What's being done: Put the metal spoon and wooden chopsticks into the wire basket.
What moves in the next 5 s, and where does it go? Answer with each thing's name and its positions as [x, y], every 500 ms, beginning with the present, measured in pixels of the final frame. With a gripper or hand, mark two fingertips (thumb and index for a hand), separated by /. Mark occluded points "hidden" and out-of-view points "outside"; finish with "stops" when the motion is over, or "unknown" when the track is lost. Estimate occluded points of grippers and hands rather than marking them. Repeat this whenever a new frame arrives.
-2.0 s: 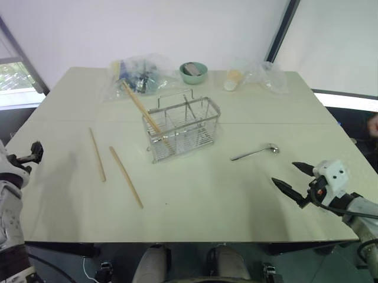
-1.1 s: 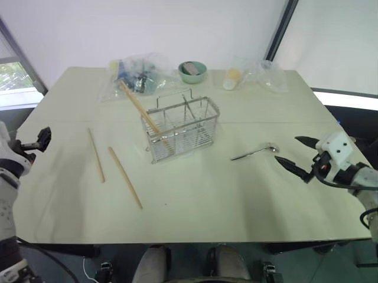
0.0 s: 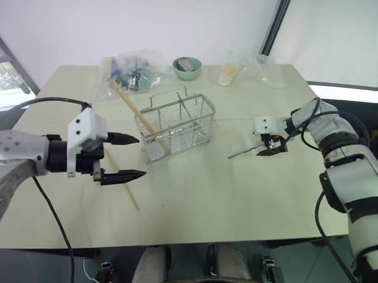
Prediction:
metal spoon: [256, 152] [249, 150] [238, 141] [215, 94] [193, 48] [196, 93] [196, 110] [200, 110] [208, 110] stops
wooden chopstick: [97, 155] [97, 155] [97, 155] [97, 155] [97, 155] [97, 155] [97, 155] [97, 155] [97, 155] [98, 145] [102, 96]
left gripper: [140, 141]/[147, 173] [139, 131]/[148, 162] [137, 119]/[148, 151] [135, 112]/[147, 142] [133, 104]/[146, 133] [131, 100]/[145, 130] [94, 90]/[116, 108] [56, 100]/[83, 104] [74, 122]/[97, 128] [83, 116]/[105, 120] [85, 66]/[100, 69]
right gripper: [253, 133]/[256, 155] [253, 142]/[254, 152] [244, 140]/[243, 143] [219, 103]/[217, 106] [194, 65]/[191, 69] [203, 80]/[189, 86] [220, 94]/[208, 107] [230, 120]/[227, 147] [227, 134]/[223, 161] [230, 139]/[223, 163] [233, 136]/[225, 160]
human hand: outside outside outside outside outside outside outside [357, 112]/[360, 121] [341, 116]/[344, 122] [329, 102]/[331, 109] [333, 105]/[334, 112]

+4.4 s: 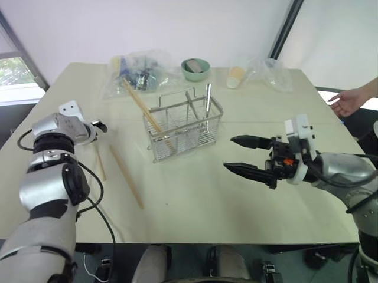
wooden chopstick: [97, 155] [101, 106] [105, 57] [146, 55] [153, 89] [156, 110] [152, 110] stops
wooden chopstick: [126, 177] [126, 177] [126, 177] [126, 177] [126, 177] [126, 177] [126, 177] [126, 177] [126, 177] [126, 176] [83, 84]
left gripper: [83, 126]/[106, 130] [85, 76]/[101, 79] [87, 27]/[96, 27] [142, 9]/[146, 8] [152, 37]/[169, 38] [141, 59]/[166, 61] [73, 80]/[100, 85] [90, 123]/[115, 126] [104, 142]/[125, 143] [112, 146]/[119, 146] [50, 49]/[54, 49]
right gripper: [230, 139]/[223, 164] [233, 136]/[225, 161] [236, 134]/[227, 158] [237, 134]/[227, 158] [238, 131]/[227, 154] [236, 130]/[225, 152] [227, 131]/[218, 154] [220, 133]/[211, 156] [220, 133]/[210, 155] [221, 133]/[210, 155] [223, 131]/[213, 154]
human hand: [328, 101]/[330, 108] [332, 105]/[334, 111] [336, 108]/[337, 115] [342, 108]/[338, 115] [348, 122]/[351, 128] [351, 131]/[356, 137] outside outside outside outside outside

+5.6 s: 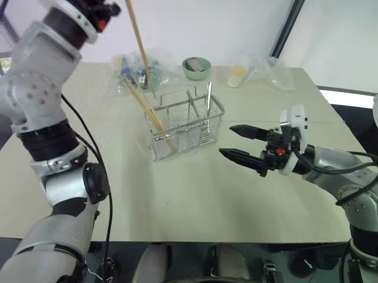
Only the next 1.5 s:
wooden chopstick: [139, 41] [165, 94] [169, 108] [168, 108]
left gripper: [122, 0]/[126, 0] [163, 52]/[167, 53] [141, 56]/[163, 65] [112, 58]/[136, 77]
right gripper: [229, 128]/[219, 149] [234, 128]/[222, 148] [244, 124]/[231, 143] [255, 120]/[241, 137]

